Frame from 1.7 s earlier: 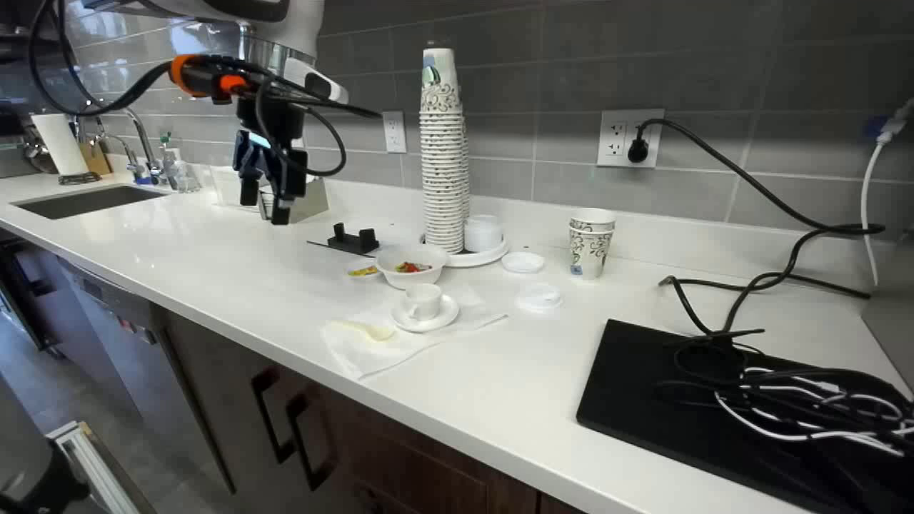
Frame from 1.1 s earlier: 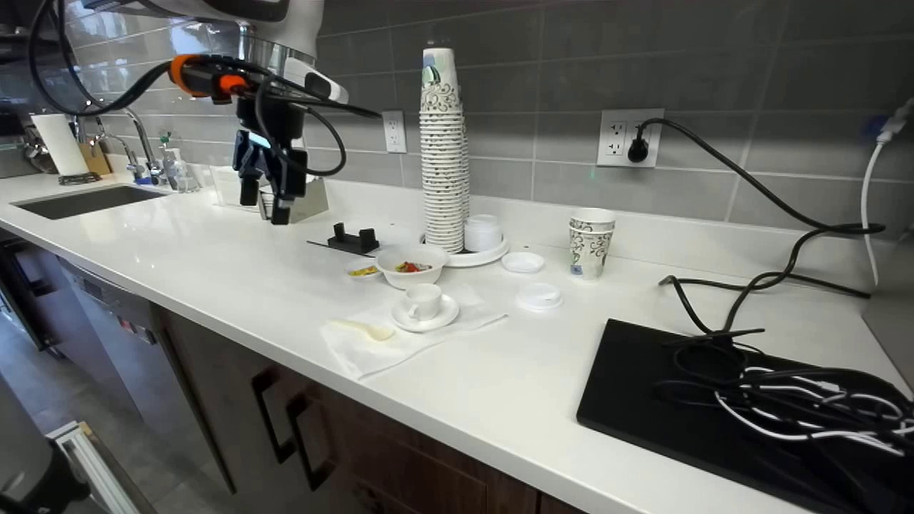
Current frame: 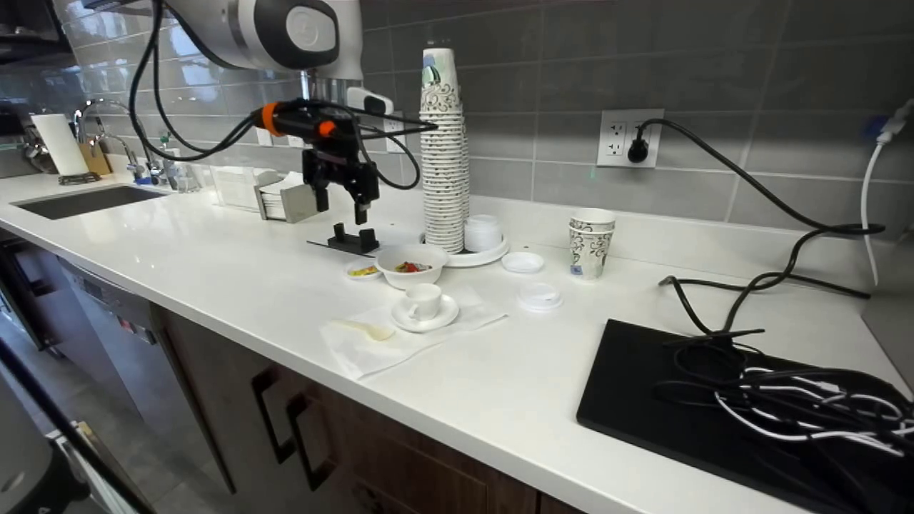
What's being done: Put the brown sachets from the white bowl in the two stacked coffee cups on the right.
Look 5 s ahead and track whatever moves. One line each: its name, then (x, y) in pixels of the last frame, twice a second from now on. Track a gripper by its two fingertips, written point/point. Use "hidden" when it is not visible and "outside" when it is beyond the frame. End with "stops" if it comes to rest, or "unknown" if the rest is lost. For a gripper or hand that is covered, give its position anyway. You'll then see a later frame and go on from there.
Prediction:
reddish-brown sachet: (410, 267) (410, 267) (410, 267) (410, 267) (410, 267) (410, 267) (412, 267) (417, 266) (421, 264) (420, 231) (463, 203)
gripper: (362, 222)/(327, 211) (407, 241)/(369, 238) (426, 250)/(388, 252) (426, 262)/(398, 264) (424, 267)/(400, 268) (421, 265)/(397, 266) (422, 266)/(400, 267) (415, 268)/(413, 268) (416, 261)/(415, 261) (410, 224)/(409, 224) (455, 196)/(454, 196)

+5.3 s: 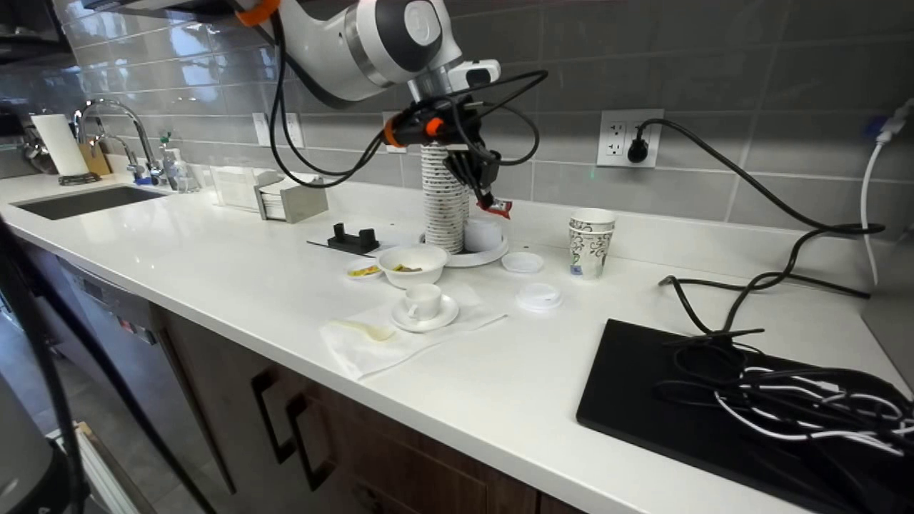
reddish-brown sachet: (498, 208) (529, 198) (553, 191) (572, 181) (587, 185) (598, 197) hidden hidden hidden hidden hidden
gripper: (488, 204)/(488, 204) (524, 195)/(524, 195) (549, 189)/(548, 189) (553, 186)/(552, 186) (588, 178)/(587, 178) (592, 197)/(585, 197) (601, 188)/(574, 189) (595, 191)/(559, 194) (532, 211)/(495, 214) (450, 217)/(412, 210) (440, 219)/(402, 211)

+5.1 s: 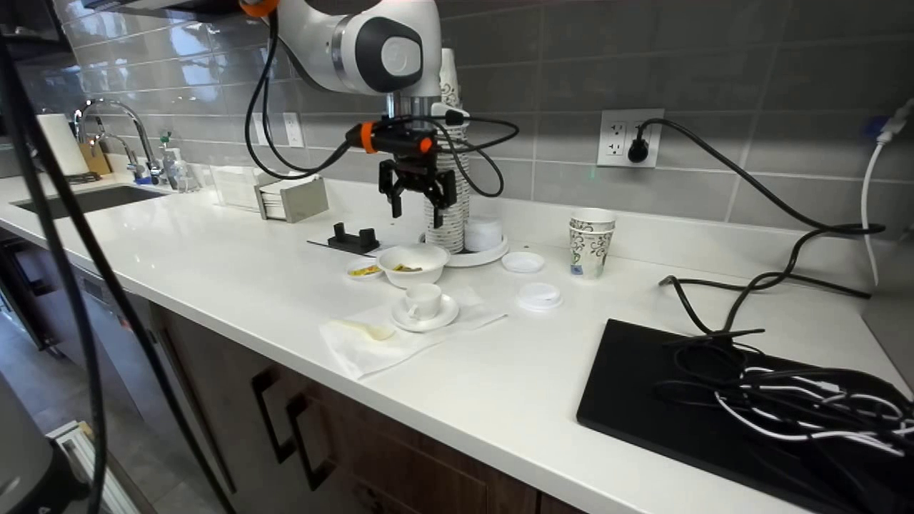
light brown sachet: (404, 268) (404, 268) (404, 268) (404, 268) (410, 267) (421, 258) (457, 221) (519, 196) (577, 179) (586, 191) (598, 197)
gripper: (438, 226)/(400, 217) (429, 261)/(393, 251) (426, 271)/(396, 262) (425, 276)/(404, 271) (416, 273)/(411, 272) (419, 260)/(416, 259) (450, 215)/(446, 215) (540, 179)/(535, 180) (572, 173)/(567, 174) (581, 182)/(577, 183) (598, 189)/(589, 190)

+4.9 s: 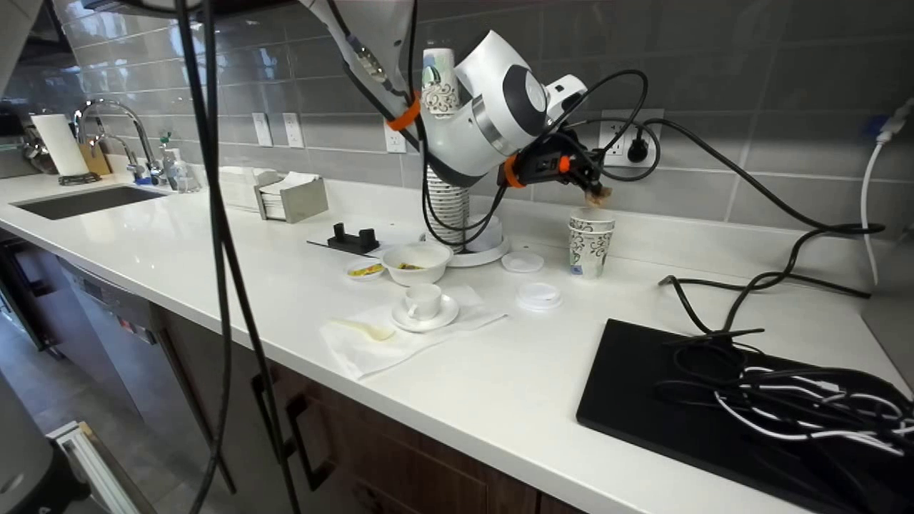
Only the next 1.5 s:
gripper: (596, 188)/(589, 189) (597, 196)/(570, 197) (566, 180)/(528, 182) (496, 199)/(453, 204)

